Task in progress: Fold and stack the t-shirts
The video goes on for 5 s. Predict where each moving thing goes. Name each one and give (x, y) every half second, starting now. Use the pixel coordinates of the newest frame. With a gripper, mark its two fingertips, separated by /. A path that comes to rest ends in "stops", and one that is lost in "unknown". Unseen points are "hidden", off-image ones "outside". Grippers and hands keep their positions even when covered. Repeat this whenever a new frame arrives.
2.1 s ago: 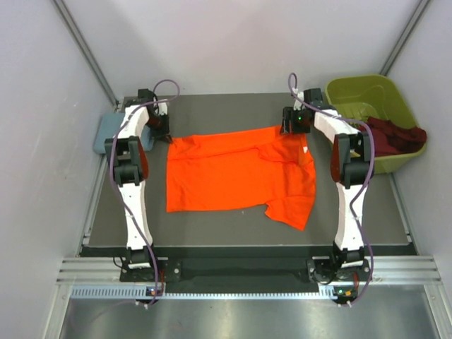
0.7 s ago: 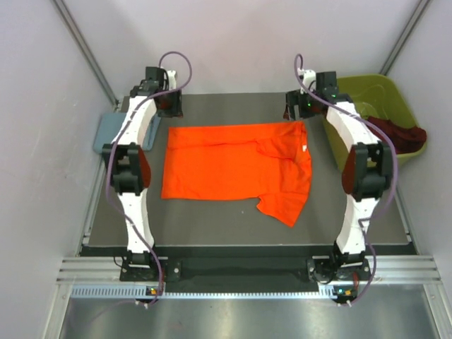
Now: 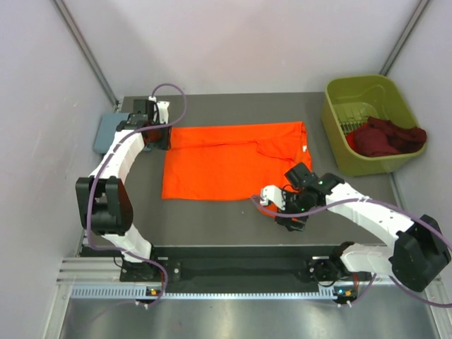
orange t-shirt: (240, 167) (240, 167) (240, 167) (240, 167) (240, 167) (240, 167) (240, 165) (238, 162) (236, 154) (236, 149) (237, 148)
robot's left gripper: (164, 147)/(170, 148) (162, 145)/(169, 145) (158, 147)/(165, 147) (152, 171)/(160, 168) (156, 187)/(164, 183) (161, 193)/(166, 189) (163, 194)/(165, 192) (164, 189)/(164, 189) (161, 166)/(161, 166) (166, 149)/(166, 149) (168, 143)/(168, 143)
robot's right gripper: (289, 229)/(290, 212) (292, 230)/(292, 213) (294, 229)/(293, 215) (291, 220)/(291, 218) (291, 217)/(291, 217) (291, 215)/(291, 215) (290, 214)/(290, 214) (291, 191)/(291, 191) (291, 162)/(291, 162) (291, 132)/(291, 132) (288, 132)/(288, 132)

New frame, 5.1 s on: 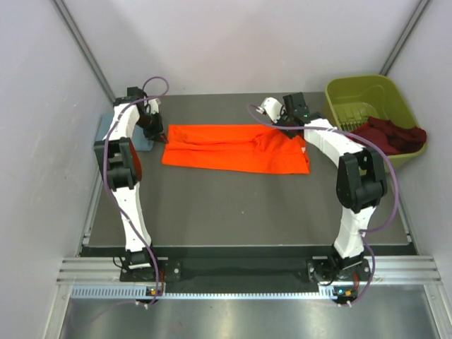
orange t-shirt: (237, 148) (236, 147) (236, 147) (236, 147) (237, 146) (237, 147) (241, 146) (244, 146) (244, 148) (244, 153) (240, 157)
robot's left gripper: (167, 142)/(167, 142) (162, 141)/(169, 139) (156, 142)/(169, 138) (164, 152)/(175, 148) (171, 144)/(179, 143) (155, 148)/(165, 147) (162, 158)/(171, 156) (170, 159)/(181, 158) (178, 167)/(178, 167) (186, 188)/(186, 188) (196, 201)/(196, 201)
robot's right gripper: (288, 130)/(288, 130) (283, 132)/(292, 121) (278, 126)/(296, 112) (264, 157)/(281, 151) (265, 162)/(282, 157) (267, 162)/(284, 156) (274, 158)/(291, 154) (274, 156)/(291, 153) (274, 155)/(291, 151) (267, 136)/(283, 134) (262, 130)/(278, 129)

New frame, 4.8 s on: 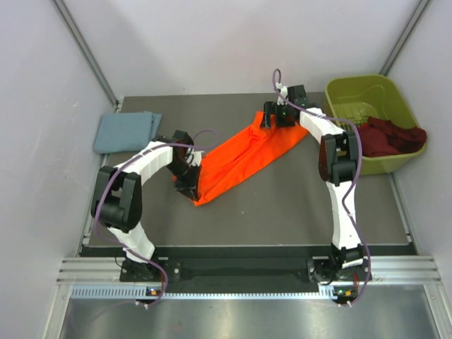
orange t-shirt: (240, 157) (241, 157) (242, 157) (242, 157) (242, 157) (245, 159) (246, 165) (249, 168) stops
robot's left gripper: (197, 201)/(197, 201) (196, 200)/(196, 200) (199, 201)/(199, 201) (197, 202)/(197, 202) (197, 200)/(197, 200) (206, 208)/(206, 208) (230, 218)/(230, 218) (241, 219)/(251, 226) (215, 191)/(229, 199) (204, 197)/(217, 200) (211, 203)/(213, 203)
robot's right gripper: (261, 127)/(277, 126) (269, 143)/(286, 141) (286, 142)/(305, 140) (296, 138)/(313, 136) (306, 141)/(306, 141) (302, 132)/(302, 132) (289, 124)/(292, 123) (293, 120)/(305, 119) (289, 145)/(301, 148) (281, 140)/(293, 142) (282, 138)/(285, 138)

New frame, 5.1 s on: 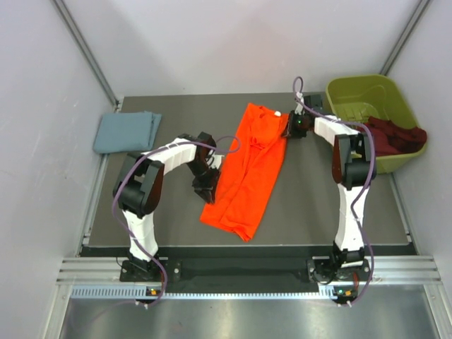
orange t-shirt: (248, 171) (249, 163) (249, 160) (249, 160) (249, 160) (249, 160) (249, 160) (249, 160) (249, 156) (249, 146) (249, 138)
robot's left gripper: (210, 203)/(214, 203) (205, 209)/(211, 210) (207, 207)/(218, 211) (205, 192)/(219, 195) (206, 206)/(220, 203) (213, 216)/(224, 210) (218, 215)/(226, 210) (227, 214)/(227, 214) (228, 205)/(228, 205) (229, 172)/(229, 172) (229, 151)/(229, 151)
robot's right gripper: (282, 137)/(284, 137) (271, 120)/(275, 121) (258, 115)/(266, 116) (286, 128)/(304, 133) (282, 191)/(297, 199) (275, 204)/(284, 212) (266, 210)/(273, 215) (269, 211)/(270, 211) (272, 203)/(272, 203) (272, 174)/(272, 174) (268, 151)/(268, 151)

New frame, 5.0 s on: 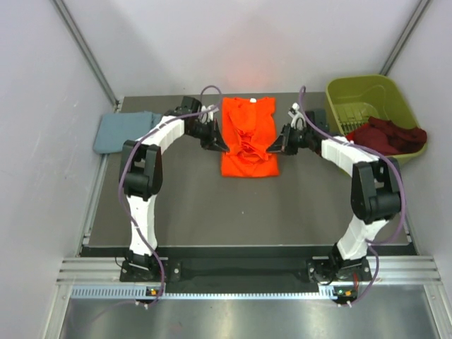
orange t-shirt: (249, 138) (249, 135) (249, 133) (249, 132) (249, 132) (249, 132) (249, 132) (250, 131) (250, 129) (250, 137) (249, 134)
robot's left gripper: (229, 151)/(229, 151) (233, 136)/(233, 136) (232, 129)/(232, 129) (222, 133)/(233, 128) (207, 160)/(220, 148) (215, 169)/(226, 155) (226, 169)/(233, 160) (228, 166)/(228, 166) (226, 145)/(226, 145) (227, 149)/(227, 149) (228, 127)/(228, 127)
robot's right gripper: (268, 151)/(268, 151) (263, 139)/(263, 139) (263, 135)/(263, 135) (265, 135)/(272, 137) (277, 149)/(288, 153) (274, 161)/(283, 167) (272, 163)/(277, 166) (273, 163)/(273, 163) (277, 143)/(277, 143) (279, 149)/(279, 149) (274, 128)/(274, 128)

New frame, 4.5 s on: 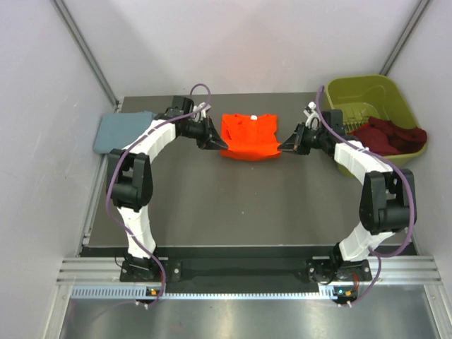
orange t-shirt: (250, 137) (249, 134) (248, 131) (247, 129) (247, 129) (247, 128) (246, 127) (249, 131) (255, 137) (246, 135) (221, 129)
robot's left gripper: (228, 147)/(228, 147) (228, 126)/(228, 126) (225, 115)/(225, 115) (217, 114)/(230, 112) (208, 108)/(224, 106) (202, 127)/(216, 120) (205, 130)/(217, 122) (207, 136)/(218, 128) (235, 140)/(244, 133) (239, 142)/(240, 142) (203, 124)/(204, 124)
robot's right gripper: (279, 148)/(279, 148) (274, 127)/(274, 127) (272, 115)/(272, 115) (270, 120)/(270, 120) (271, 113)/(284, 117) (265, 117)/(277, 121) (238, 125)/(248, 130) (245, 135)/(255, 141) (249, 138)/(259, 144) (253, 139)/(263, 145) (278, 115)/(292, 120)

